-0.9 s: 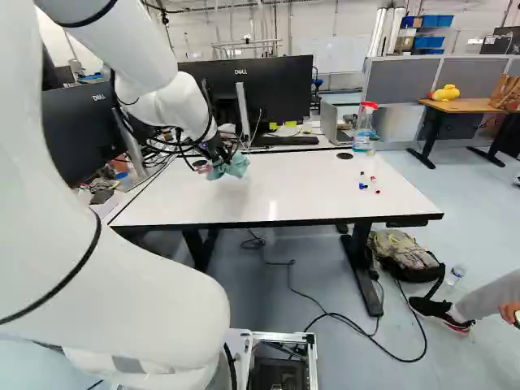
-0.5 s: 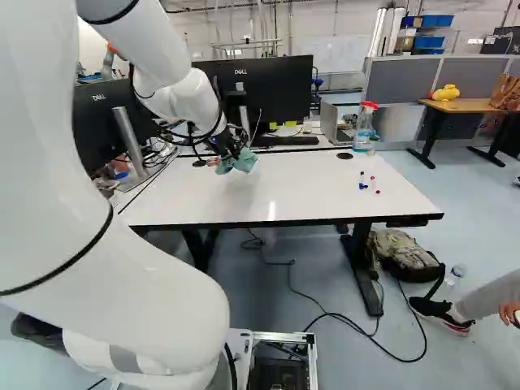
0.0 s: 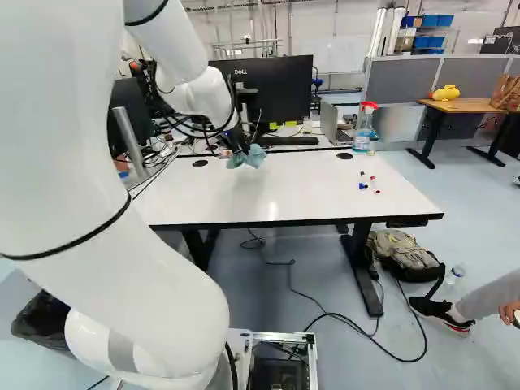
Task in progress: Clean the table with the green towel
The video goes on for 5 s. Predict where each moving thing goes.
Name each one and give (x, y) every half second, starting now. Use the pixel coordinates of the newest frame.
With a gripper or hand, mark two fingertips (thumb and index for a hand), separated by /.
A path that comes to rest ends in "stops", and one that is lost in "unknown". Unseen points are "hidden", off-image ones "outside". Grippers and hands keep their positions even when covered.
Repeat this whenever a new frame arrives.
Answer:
green towel: (247, 157) (257, 152) (263, 148) (266, 144) (267, 140) (267, 160) stops
human hand on the left: outside (16, 198)/(18, 206) (33, 197)/(31, 209) (36, 197)/(34, 210) (37, 197)/(34, 210) (36, 196)/(33, 210) (36, 196)/(33, 210) (30, 197)/(28, 209) (22, 198)/(22, 208) (16, 198)/(18, 206) outside
robot's right gripper: (245, 156)/(251, 157) (255, 152)/(260, 152) (262, 147)/(267, 148) (266, 143)/(271, 143) (267, 139)/(271, 140) (259, 138)/(279, 139) (255, 137)/(282, 139) (253, 141)/(282, 142) (250, 145)/(279, 147) (242, 150)/(274, 152) (234, 155)/(267, 156)

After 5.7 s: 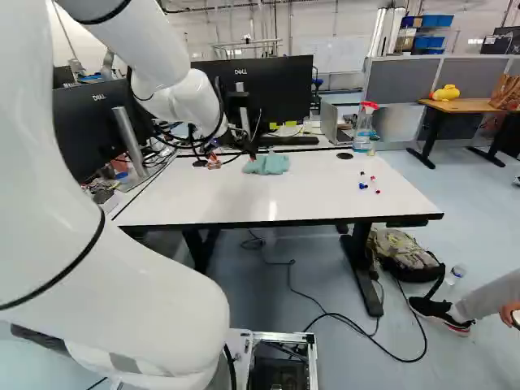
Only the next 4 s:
robot's right gripper: (221, 161)/(256, 161) (220, 161)/(254, 162) (221, 163)/(255, 163) (222, 166)/(256, 166) (224, 171)/(257, 171) (224, 177)/(258, 177) (224, 182)/(259, 182) (223, 185)/(258, 185) (222, 187)/(258, 187)

